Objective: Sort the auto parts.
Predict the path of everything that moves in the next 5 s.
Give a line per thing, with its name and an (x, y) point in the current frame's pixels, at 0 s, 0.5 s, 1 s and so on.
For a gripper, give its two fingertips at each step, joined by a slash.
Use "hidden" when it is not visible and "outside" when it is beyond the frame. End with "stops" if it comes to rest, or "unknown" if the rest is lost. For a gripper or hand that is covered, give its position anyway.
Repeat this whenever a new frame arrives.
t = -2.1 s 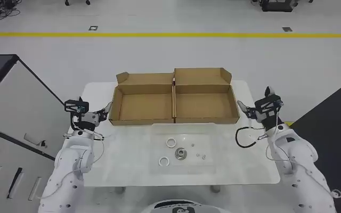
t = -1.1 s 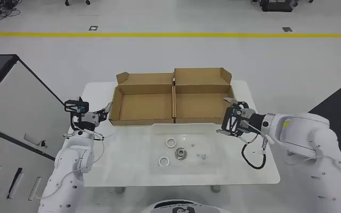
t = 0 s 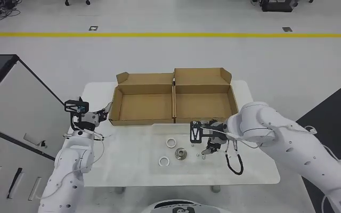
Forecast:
robot's right gripper: (204, 156)/(204, 122) (207, 162)/(204, 129) (207, 165)/(202, 134) (207, 163)/(202, 132) (206, 168)/(200, 136) (207, 167)/(201, 138) (204, 161)/(201, 147) (204, 161)/(203, 147) (206, 160)/(204, 149) (205, 155)/(205, 155) (205, 150)/(205, 150)

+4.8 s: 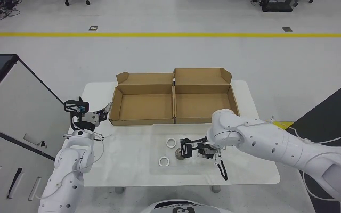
silver hex bolt: hidden hidden (204, 149) (204, 119) (207, 99) (224, 97) (244, 107) (264, 90) (283, 65) (289, 55) (276, 57)
robot's right gripper: (204, 153)/(204, 153) (206, 146)/(206, 145) (208, 146)/(208, 145) (203, 115)/(203, 114) (206, 99)/(205, 98) (220, 88)/(220, 88) (240, 105)/(239, 104) (270, 88)/(269, 87) (268, 68)/(266, 67) (245, 70)/(244, 69) (254, 61)/(253, 61)

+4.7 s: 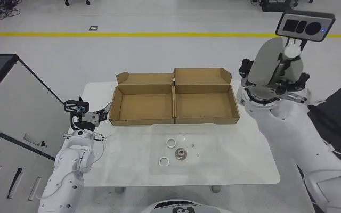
silver hex bolt: (292, 51) (266, 61) (249, 68) (257, 67) (246, 53) (231, 47) (221, 59) (221, 81) (218, 95) (220, 100) (220, 104)
robot's right gripper: (275, 57)/(274, 57) (229, 71)/(229, 71) (244, 70)/(243, 70) (247, 70)/(246, 70) (242, 52)/(241, 52) (233, 49)/(233, 48) (224, 59)/(224, 59) (224, 80)/(224, 80) (221, 95)/(221, 94) (222, 101)/(223, 101) (223, 106)/(223, 106)

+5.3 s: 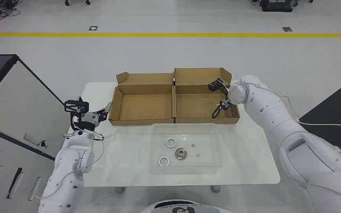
robot's right gripper: (222, 107)/(223, 107) (221, 109)/(222, 108) (209, 106)/(229, 96) (203, 96)/(224, 81) (201, 114)/(217, 89) (191, 141)/(200, 109) (191, 143)/(199, 111) (194, 158)/(200, 125) (195, 162)/(200, 134) (197, 160)/(200, 145) (198, 161)/(201, 147)

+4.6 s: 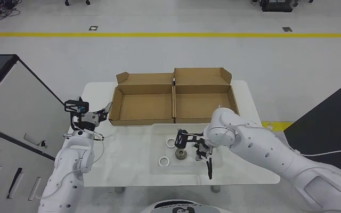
small silver nut: hidden hidden hidden hidden hidden (193, 154) (197, 142) (200, 130) (209, 118) (244, 111) (278, 103)
robot's right gripper: (198, 160)/(201, 145) (198, 161)/(201, 148) (198, 160)/(201, 149) (198, 159)/(200, 149) (198, 156)/(200, 151) (195, 152)/(196, 152) (193, 150)/(193, 149) (192, 143)/(192, 142) (204, 116)/(204, 116) (219, 110)/(219, 110) (265, 108)/(264, 108)

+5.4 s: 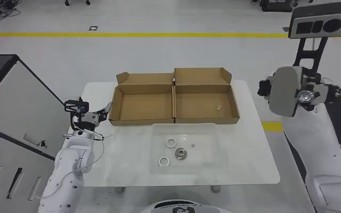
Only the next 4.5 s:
small silver nut: (305, 97) (252, 84) (229, 75) (250, 74) (270, 74) (275, 74) (255, 74) (230, 73) (218, 81) (208, 92)
robot's right gripper: (293, 96)/(291, 96) (233, 78)/(232, 78) (234, 70)/(233, 70) (246, 65)/(246, 65) (256, 71)/(255, 71) (265, 76)/(264, 76) (241, 67)/(240, 67) (226, 72)/(226, 72) (223, 77)/(223, 77) (210, 93)/(210, 93)

